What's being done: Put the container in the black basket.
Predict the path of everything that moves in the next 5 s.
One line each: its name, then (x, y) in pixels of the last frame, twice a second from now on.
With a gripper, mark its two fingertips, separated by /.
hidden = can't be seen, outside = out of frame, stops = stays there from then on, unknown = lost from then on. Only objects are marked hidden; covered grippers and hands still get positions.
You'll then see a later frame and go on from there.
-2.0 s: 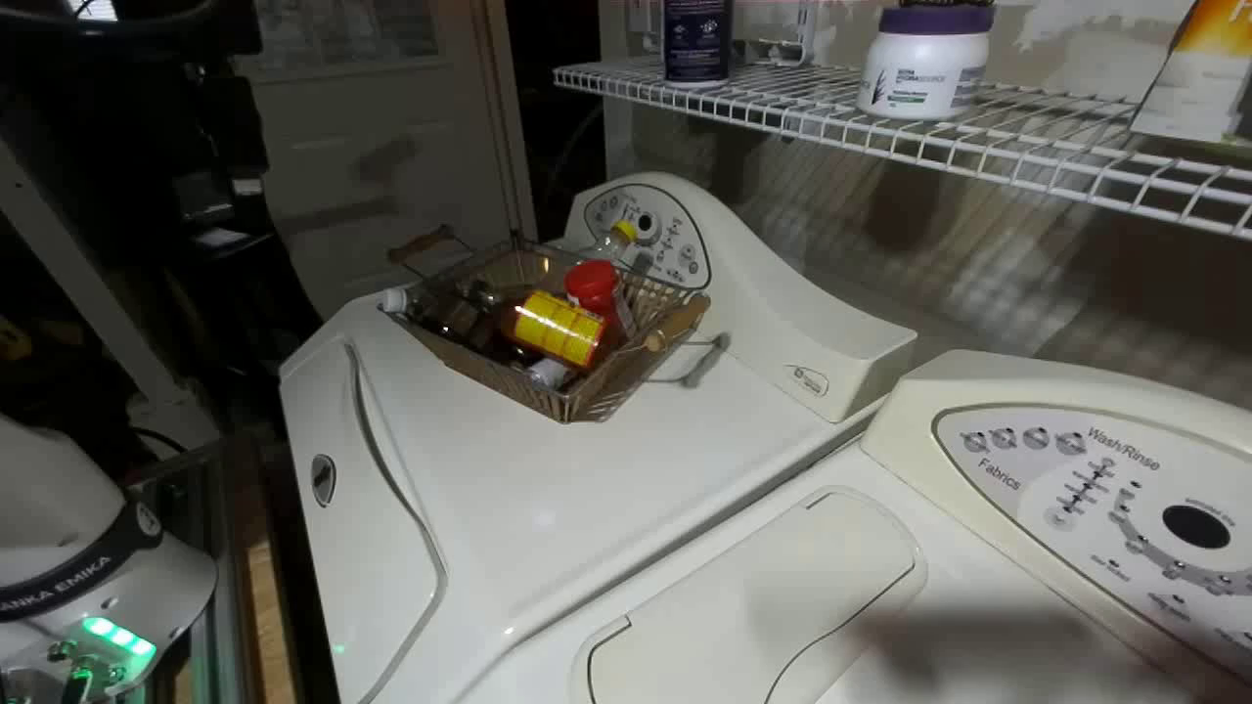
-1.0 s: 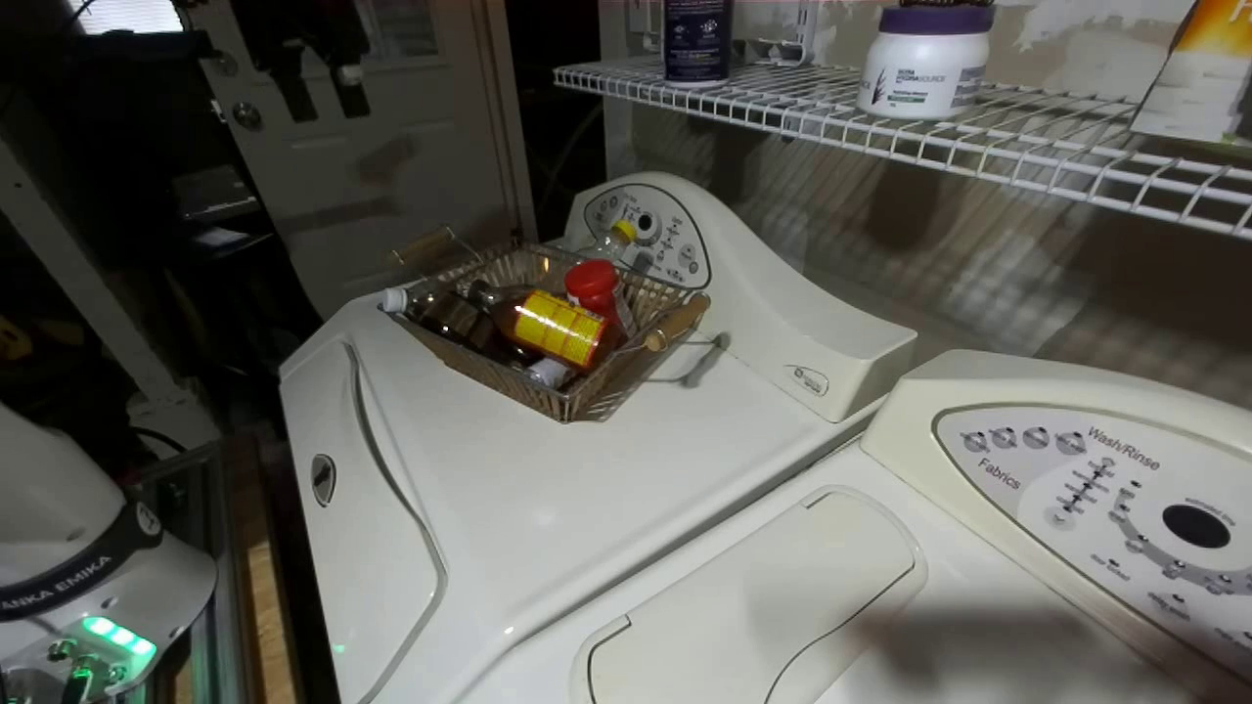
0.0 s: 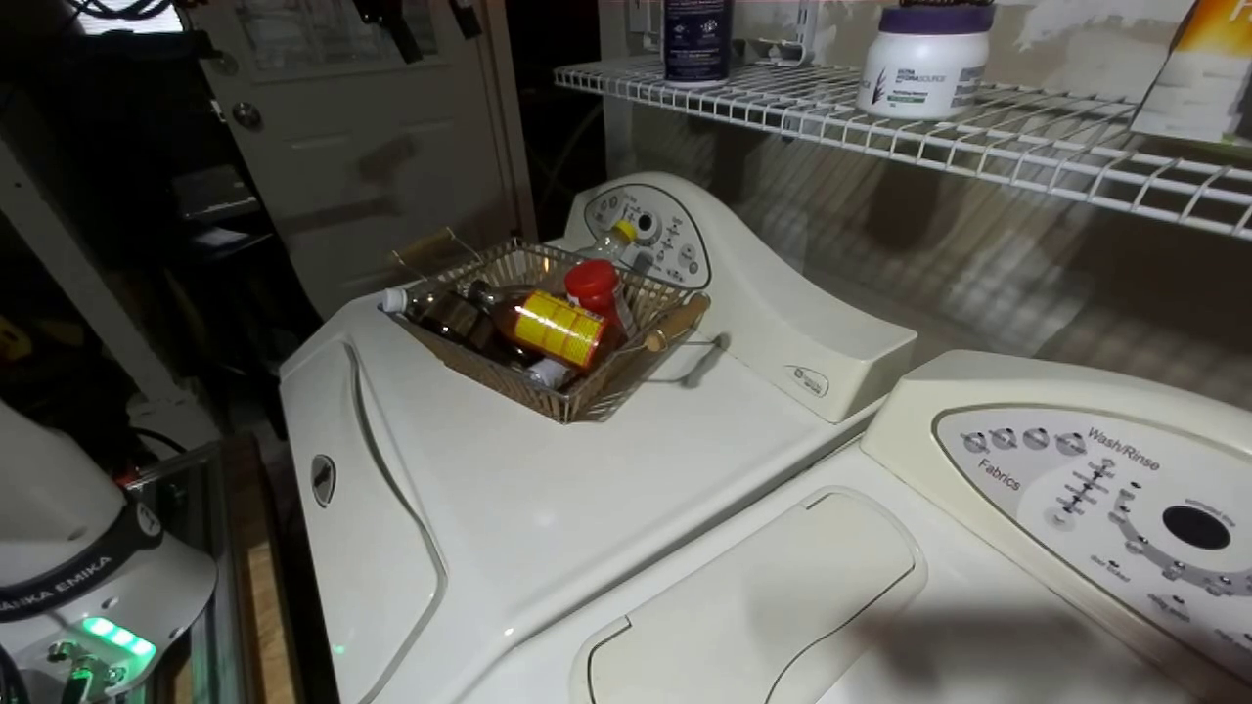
dark blue cylindrical container: (698, 23) (698, 23) (698, 23) (698, 23) (698, 23) (707, 22) (716, 22) (724, 21) (729, 20) (717, 10) (702, 0)
gripper: (473, 35)/(419, 59) (525, 27)/(474, 47) (587, 14)/(534, 24) outside/(577, 4) outside outside outside outside outside outside outside

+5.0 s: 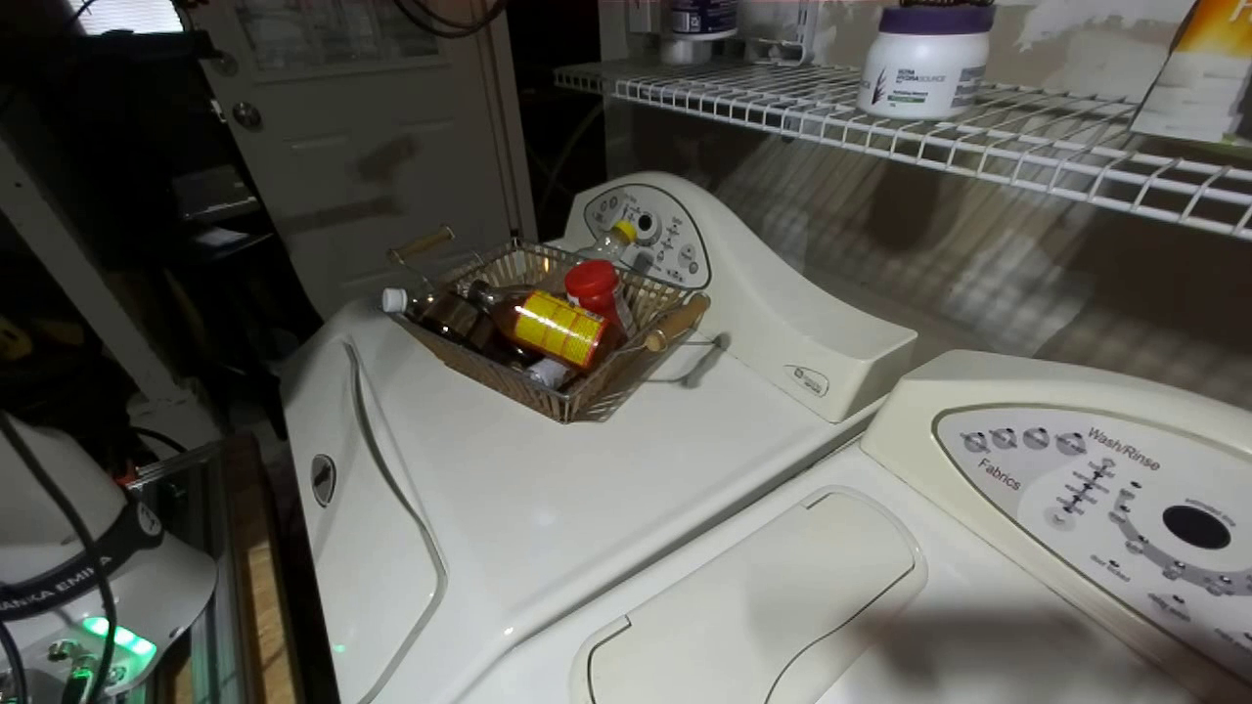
dark blue cylindrical container: (702, 0) (630, 3) (567, 49) (530, 135) (511, 197) (507, 224) (510, 231) (514, 239) stops
gripper: outside outside outside (545, 102)/(504, 97) (526, 179)/(485, 168) (527, 215)/(488, 202) (531, 218)/(488, 204) (536, 197)/(492, 184) (507, 163)/(462, 153) (458, 124)/(410, 118) (442, 103)/(392, 99)

